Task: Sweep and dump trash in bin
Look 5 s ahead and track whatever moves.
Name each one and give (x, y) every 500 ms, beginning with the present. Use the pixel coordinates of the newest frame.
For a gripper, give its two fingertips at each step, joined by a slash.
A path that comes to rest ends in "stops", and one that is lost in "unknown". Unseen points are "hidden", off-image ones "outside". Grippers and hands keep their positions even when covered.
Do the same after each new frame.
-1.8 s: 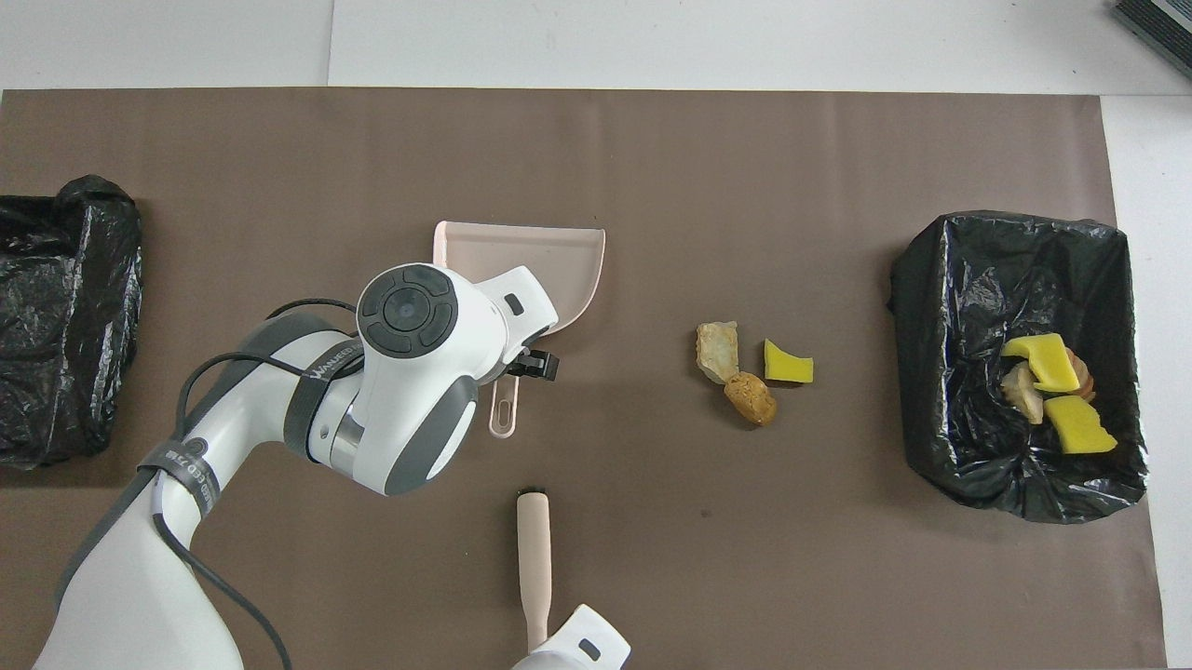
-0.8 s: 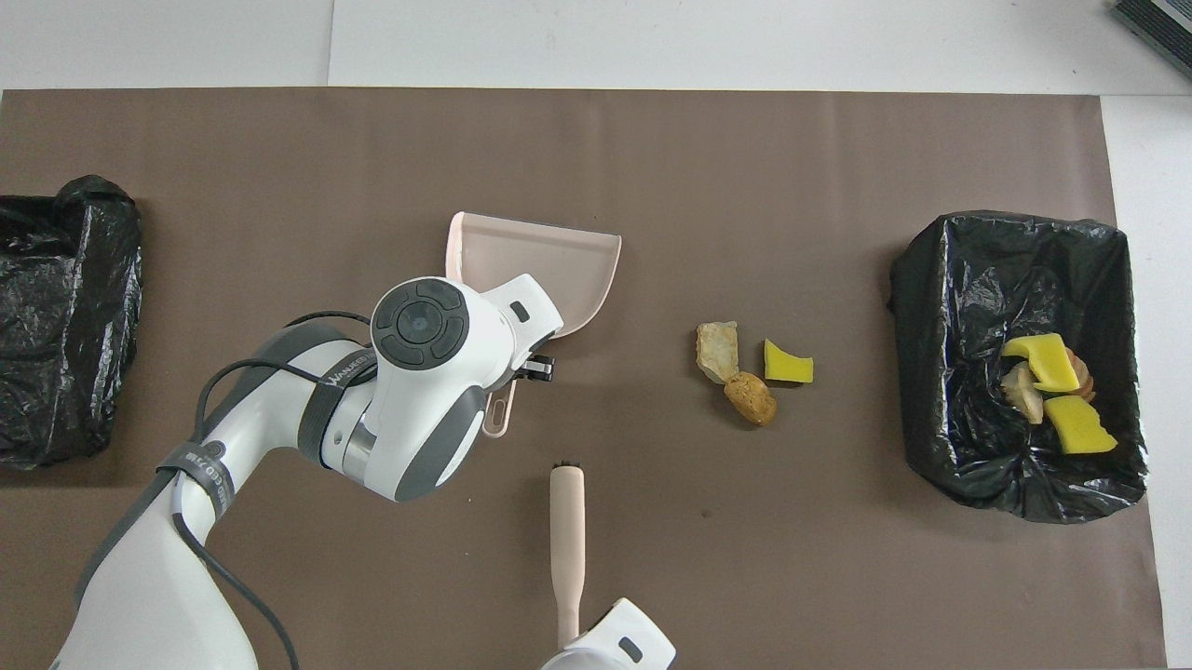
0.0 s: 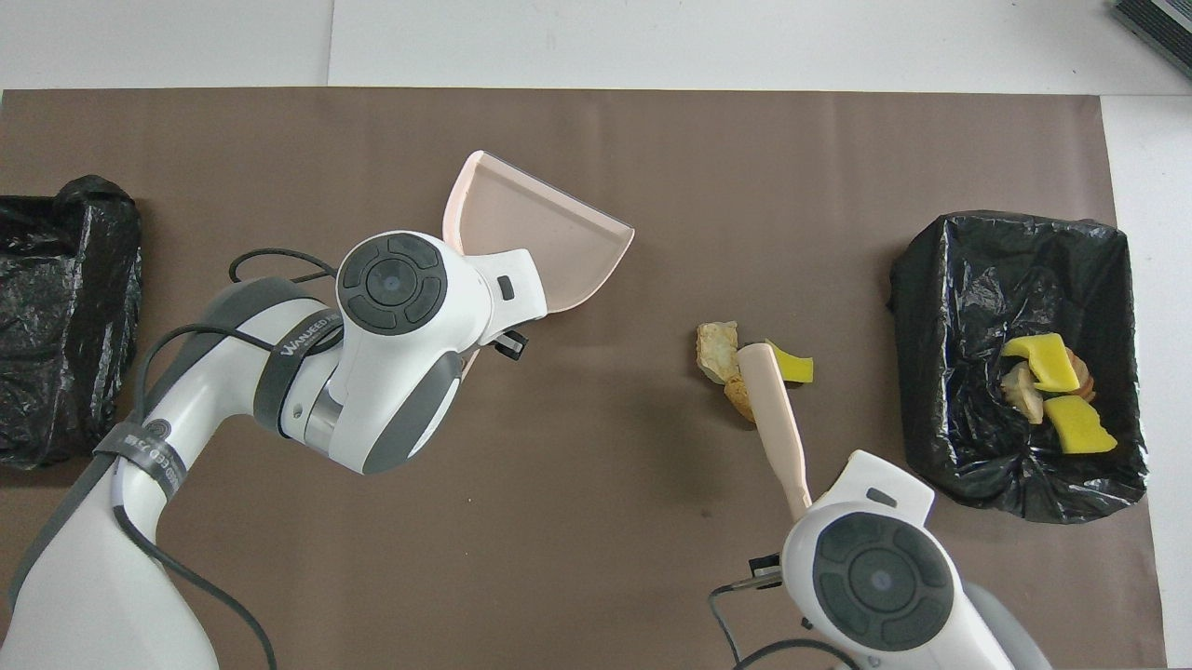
pale pink dustpan: (521, 255) (544, 289) (568, 346) (568, 361) (567, 366) (557, 378) (551, 382) (550, 386) (533, 380) (514, 372) (422, 335)
pale pink hand brush: (790, 463) (855, 397) (828, 410) (749, 427) (701, 439) (662, 452) (705, 460) (697, 469) (665, 461) (640, 448) (686, 471)
beige bread chunk: (717, 350) (717, 350) (717, 350) (670, 348) (641, 348) (595, 352) (577, 355) (575, 358) (559, 353) (543, 345) (453, 308)
yellow sponge piece: (788, 363) (788, 363) (776, 363) (703, 369) (657, 373) (613, 381) (599, 381) (602, 384) (590, 376) (575, 366) (488, 326)
brown oval nugget: (749, 398) (749, 398) (748, 398) (697, 413) (670, 436) (645, 430) (638, 425) (638, 426) (609, 424) (578, 423) (491, 386)
robot's left gripper: (491, 330)/(469, 318) (476, 347)/(464, 326) (492, 376)/(485, 353) (485, 394)/(479, 370) (483, 402)/(477, 378) (482, 405)/(479, 382) (470, 400)/(468, 376) (468, 399)/(467, 375) (446, 388)/(447, 363) (424, 369)/(425, 345) (338, 335)/(340, 310)
robot's right gripper: (827, 548)/(803, 553) (907, 464)/(886, 470) (861, 468)/(842, 474) (774, 486)/(755, 490) (685, 508)/(666, 510) (651, 526)/(631, 530) (758, 546)/(736, 551) (715, 539)/(696, 542) (652, 526)/(632, 528) (715, 528)/(692, 532) (753, 573)/(730, 578)

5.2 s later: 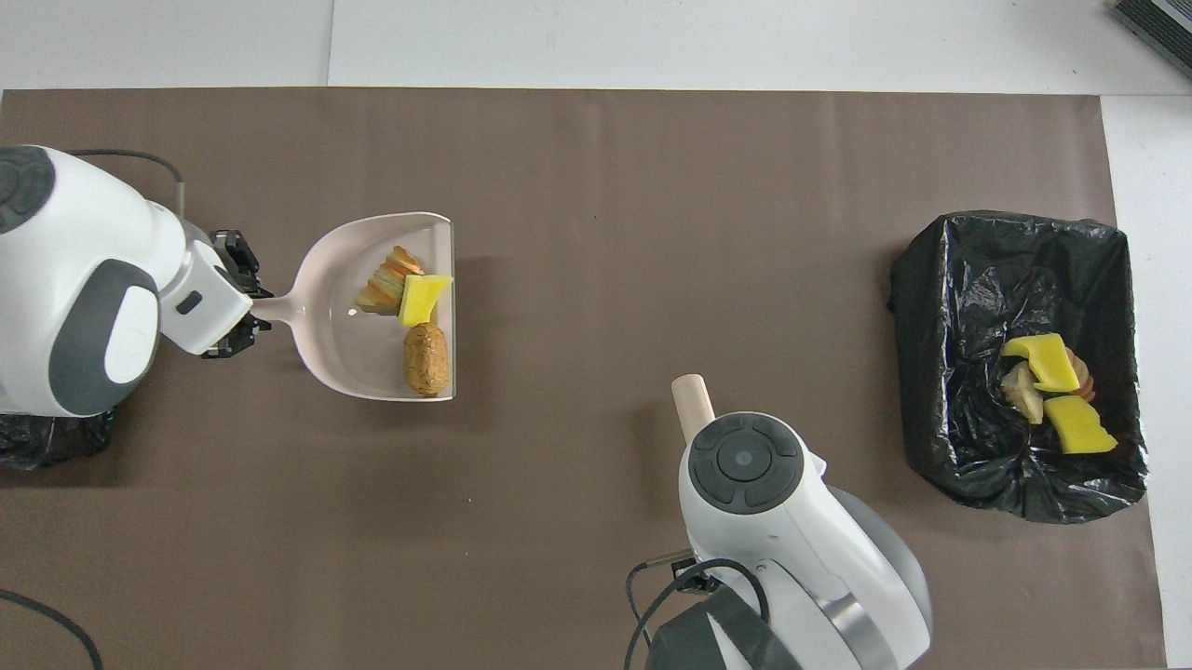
pale pink dustpan: (354, 307) (59, 300) (0, 313) hidden hidden hidden hidden (56, 240) (218, 244) (432, 250) (527, 261)
pale pink hand brush: (717, 490) (664, 495) (570, 516) (582, 527) stops
beige bread chunk: (387, 281) (106, 268) (2, 279) hidden hidden (0, 274) (29, 261) hidden hidden (39, 257) (39, 257)
yellow sponge piece: (423, 298) (131, 289) (11, 316) hidden hidden hidden hidden hidden hidden hidden hidden
brown oval nugget: (426, 359) (139, 358) (0, 389) hidden hidden hidden hidden hidden hidden hidden hidden
robot's left gripper: (267, 323)/(268, 298) outside outside outside outside outside outside outside (141, 276)/(129, 247) (393, 313)/(370, 299) (525, 325)/(501, 321)
robot's right gripper: (753, 575)/(730, 580) (685, 578)/(663, 579) (582, 590)/(560, 590) (594, 602)/(573, 604) (595, 594)/(565, 594) (611, 580)/(538, 581) (731, 459)/(649, 448) (904, 356)/(813, 350) (1119, 337)/(1010, 337) outside/(1097, 381) outside/(1098, 390)

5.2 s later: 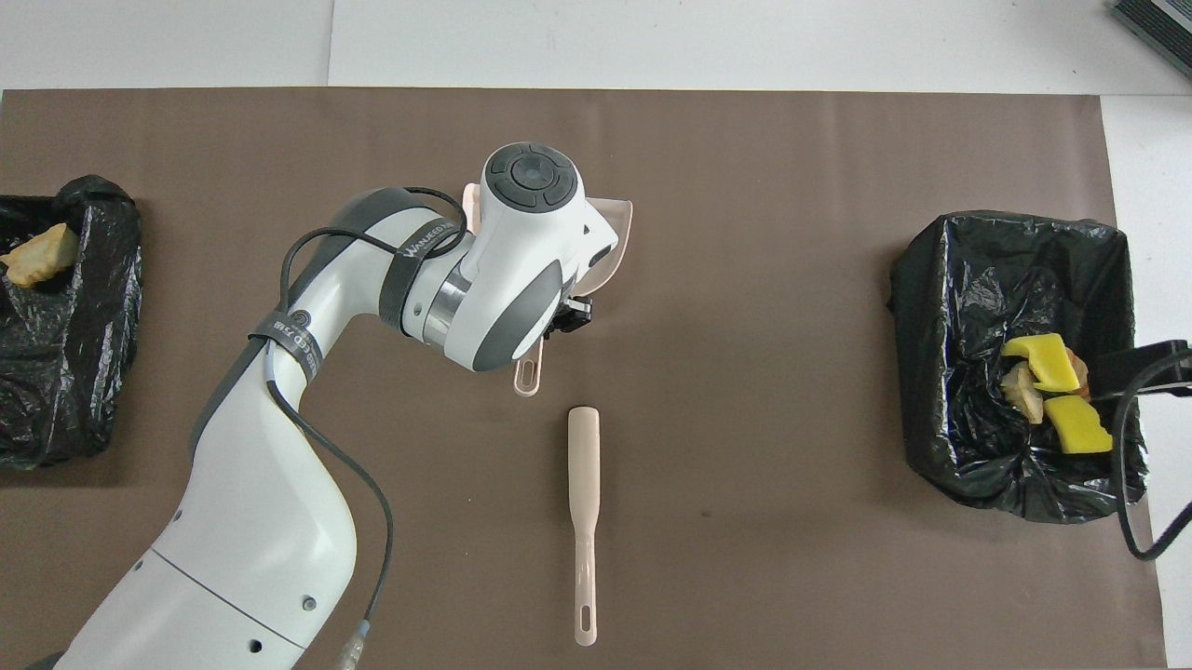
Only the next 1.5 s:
robot's left gripper: (544, 329)/(520, 326) (535, 305)/(487, 300) (372, 266)/(285, 252) (223, 328)/(112, 313)

